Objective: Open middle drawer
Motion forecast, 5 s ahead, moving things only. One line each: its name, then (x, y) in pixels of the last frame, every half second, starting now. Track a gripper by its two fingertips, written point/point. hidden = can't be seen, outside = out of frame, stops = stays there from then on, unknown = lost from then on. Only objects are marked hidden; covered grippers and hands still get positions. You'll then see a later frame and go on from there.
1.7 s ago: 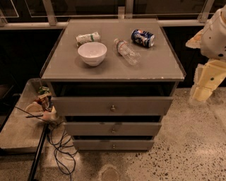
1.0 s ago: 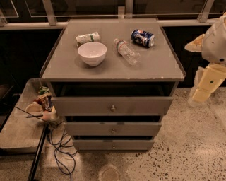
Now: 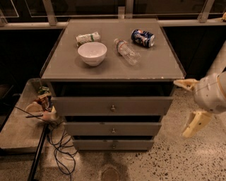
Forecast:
robot gripper: (174, 82)/(185, 135) (167, 91)/(177, 143) (160, 100)/(170, 150) (155, 107)/(164, 153) (151, 115)/(159, 160) (149, 120)/(155, 164) (148, 121)/(151, 161) (146, 119)/(145, 154) (143, 118)/(141, 153) (141, 119)/(139, 153) (141, 118)/(137, 151)

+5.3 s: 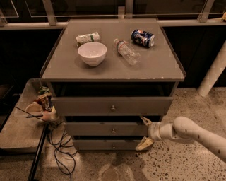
robot gripper: (141, 117)/(137, 149) (140, 116)/(135, 146) (139, 115)/(132, 142) (138, 116)/(132, 140) (133, 117)/(130, 134) (132, 121)/(130, 132) (131, 123)/(130, 133) (132, 125)/(130, 134) (132, 125)/(130, 135) stops

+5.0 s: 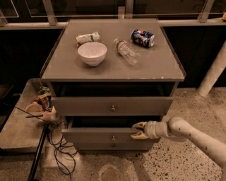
robot gripper: (132, 127)/(131, 136) (133, 124)/(131, 136) (133, 122)/(131, 135) (133, 127)/(132, 137) (133, 128)/(132, 138) (134, 130)/(132, 140) (134, 131)/(132, 140) (134, 131)/(132, 140) (134, 131)/(132, 140) (135, 127)/(133, 140) (138, 121)/(134, 148)

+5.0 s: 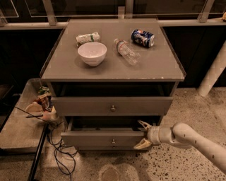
gray drawer with metal knob: (112, 133) (112, 134) (112, 135) (112, 136) (112, 136) (112, 136) (112, 136) (112, 136) (112, 137) stops
robot gripper: (138, 121)/(134, 148) (136, 127)/(134, 143) (136, 133)/(135, 142) (137, 135)/(135, 145) (137, 136)/(135, 145) (138, 135)/(136, 146) (139, 130)/(136, 146) (142, 128)/(138, 152) (142, 136)/(140, 148) (142, 140)/(140, 151) (142, 142)/(141, 152)

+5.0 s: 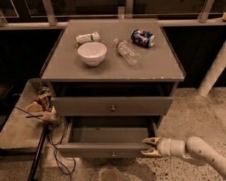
robot gripper: (142, 142)/(141, 152) (143, 144)/(141, 153) (143, 144)/(141, 153) (143, 140)/(142, 153) (144, 142)/(142, 155) (144, 146)/(143, 156) (144, 147)/(143, 157) (144, 148)/(143, 158) (144, 148)/(143, 158) (145, 145)/(143, 161) (148, 136)/(145, 168)

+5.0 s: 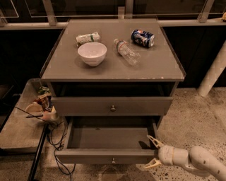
gray drawer with metal knob: (112, 142) (112, 143) (112, 143) (112, 144) (112, 144) (112, 145) stops
robot gripper: (148, 136)/(145, 168) (147, 141)/(145, 165) (147, 147)/(145, 163) (147, 151)/(145, 162) (147, 153)/(145, 163) (147, 154)/(146, 164) (148, 156)/(146, 167) (148, 156)/(146, 167) (148, 156)/(146, 167) (149, 153)/(146, 167) (149, 155)/(147, 168)

